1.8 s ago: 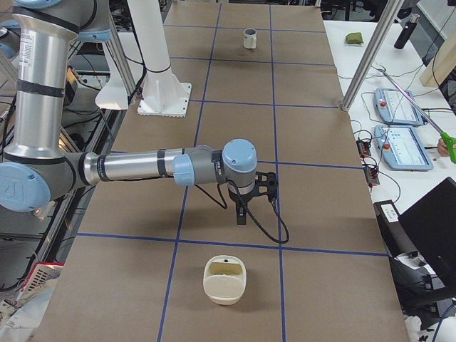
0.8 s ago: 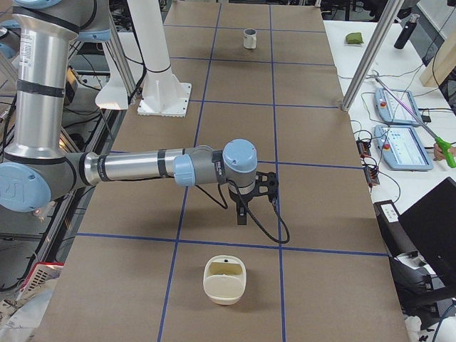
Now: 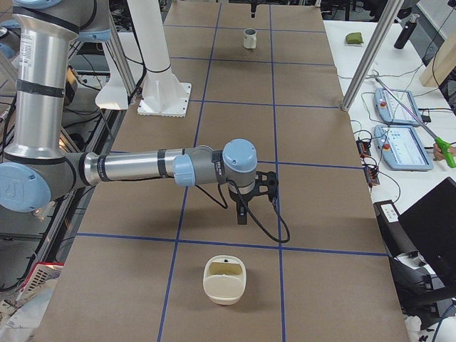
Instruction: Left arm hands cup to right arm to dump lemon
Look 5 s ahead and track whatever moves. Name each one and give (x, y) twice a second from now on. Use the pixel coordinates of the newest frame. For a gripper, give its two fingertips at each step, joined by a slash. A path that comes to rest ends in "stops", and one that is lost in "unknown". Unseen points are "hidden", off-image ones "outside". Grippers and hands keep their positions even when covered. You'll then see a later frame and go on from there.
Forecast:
white cup: (249, 38) (249, 38) (251, 39) (254, 40) (261, 45) (271, 52) (274, 58) (276, 65) (279, 71) (274, 73) (269, 75)
robot's left gripper: (254, 15)/(253, 20) (250, 26)/(248, 31) (250, 32)/(249, 35) (251, 35)/(251, 35) (261, 36)/(261, 36) (267, 46)/(268, 46) (275, 56)/(275, 57) (279, 60)/(279, 61) (274, 63)/(274, 64) (267, 67)/(267, 67) (264, 68)/(265, 68)
robot's right gripper: (242, 196)/(243, 220) (242, 196)/(243, 220) (242, 195)/(243, 219) (245, 194)/(247, 218) (258, 174)/(263, 196) (274, 131)/(275, 152) (275, 92)/(276, 111) (255, 76)/(259, 92) (252, 75)/(256, 88) (256, 76)/(259, 88) (257, 76)/(260, 88)

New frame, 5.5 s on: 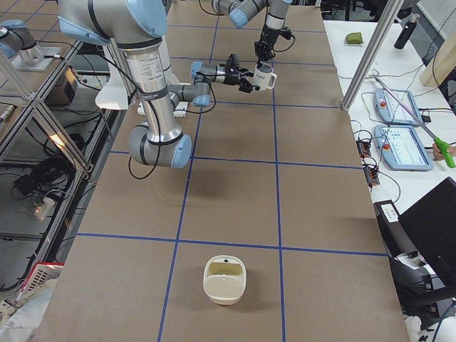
white cup: (264, 78) (262, 78) (260, 78) (258, 78) (259, 91) (260, 105) (255, 137) (248, 174) (241, 202) (233, 223) (229, 234)
yellow-green lemon: hidden hidden hidden hidden hidden hidden hidden (241, 192) (237, 203) (231, 224) hidden
robot's left gripper: (258, 69)/(258, 70) (255, 69)/(255, 69) (252, 70)/(253, 71) (252, 70)/(252, 71) (255, 55)/(263, 61) (260, 49)/(271, 56) (260, 51)/(271, 58) stops
robot's right gripper: (257, 77)/(260, 89) (257, 77)/(260, 89) (257, 78)/(260, 89) (257, 79)/(259, 89) (255, 82)/(258, 93) (257, 99)/(260, 112) (259, 136)/(264, 153) (250, 170)/(253, 190) (238, 193)/(240, 215) (237, 206)/(237, 227) (233, 224)/(230, 239)

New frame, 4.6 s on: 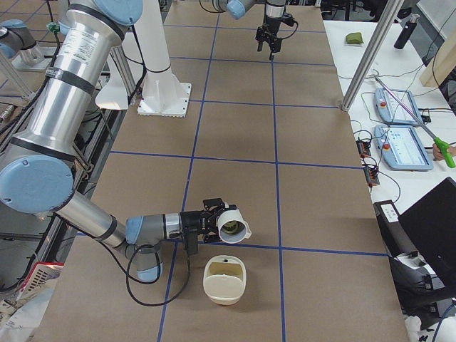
white cup: (232, 226) (228, 236) (225, 243) (225, 244) (224, 245) (228, 239) (243, 216) (258, 192) (274, 165) (276, 129) (274, 99)
yellow-green lemon: (230, 227) hidden hidden hidden hidden (219, 273) stops
robot's right gripper: (237, 209)/(236, 229) (233, 225)/(230, 240) (237, 231)/(233, 237) (238, 234)/(235, 231) (233, 240)/(231, 231) (233, 238)/(229, 229) (244, 216)/(237, 212) (266, 181)/(258, 189) (277, 150)/(272, 167) (283, 125)/(283, 142) (273, 96)/(274, 109)

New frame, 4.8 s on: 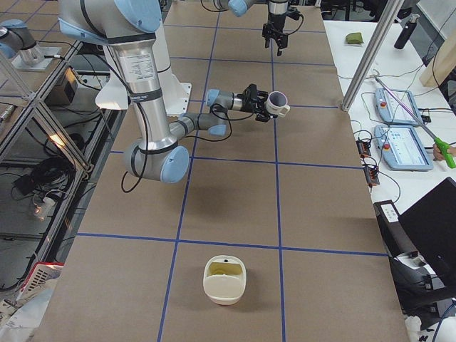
white cup: (277, 104) (268, 87) (265, 80) (266, 79) (266, 78) (266, 77) (265, 77) (265, 76) (266, 73) (267, 68) (267, 55)
robot's left gripper: (267, 51)/(278, 58) (265, 55)/(276, 62) (262, 59)/(271, 66) (259, 62)/(267, 70) (256, 65)/(263, 72) (256, 68)/(260, 72) (257, 69)/(259, 71) (257, 69)/(258, 70) (258, 68)/(258, 68) (263, 59)/(264, 60) (265, 47)/(265, 48)
robot's right gripper: (277, 103)/(278, 117) (267, 85)/(267, 96) (263, 80)/(264, 90) (265, 79)/(265, 89) (268, 79)/(268, 88) (268, 79)/(268, 88) (267, 78)/(267, 88) (266, 78)/(266, 87) (262, 80)/(262, 91) (258, 86)/(259, 97) (265, 92)/(267, 103)

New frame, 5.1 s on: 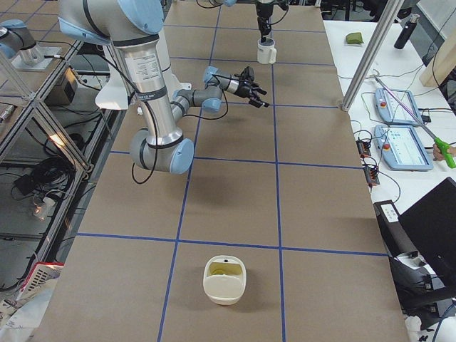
white cup: (266, 51) (261, 46) (255, 41) (249, 35) (247, 36) stops
robot's left gripper: (263, 44)/(264, 45) (258, 39)/(258, 39) (254, 32)/(254, 32) (249, 28)/(249, 29) (246, 31)/(246, 31) (247, 28)/(247, 32) (256, 10)/(256, 16) outside/(260, 6) stops
robot's right gripper: (266, 94)/(268, 106) (272, 109)/(276, 121) (277, 128)/(282, 142) (275, 147)/(281, 165) (269, 156)/(273, 175) (268, 157)/(271, 178) (272, 163)/(273, 185) (265, 184)/(268, 206) (251, 198)/(253, 222) (250, 198)/(251, 222) (250, 191)/(251, 215)

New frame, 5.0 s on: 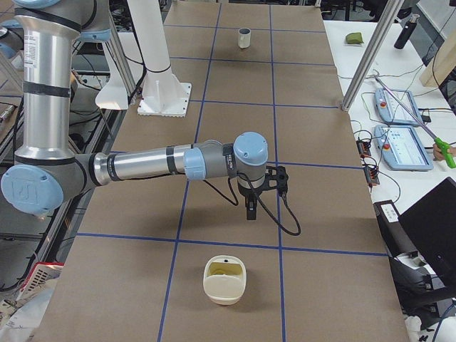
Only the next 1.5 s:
robot's right gripper: (250, 191)/(251, 215) (249, 187)/(250, 211) (249, 183)/(250, 207) (250, 179)/(252, 203)

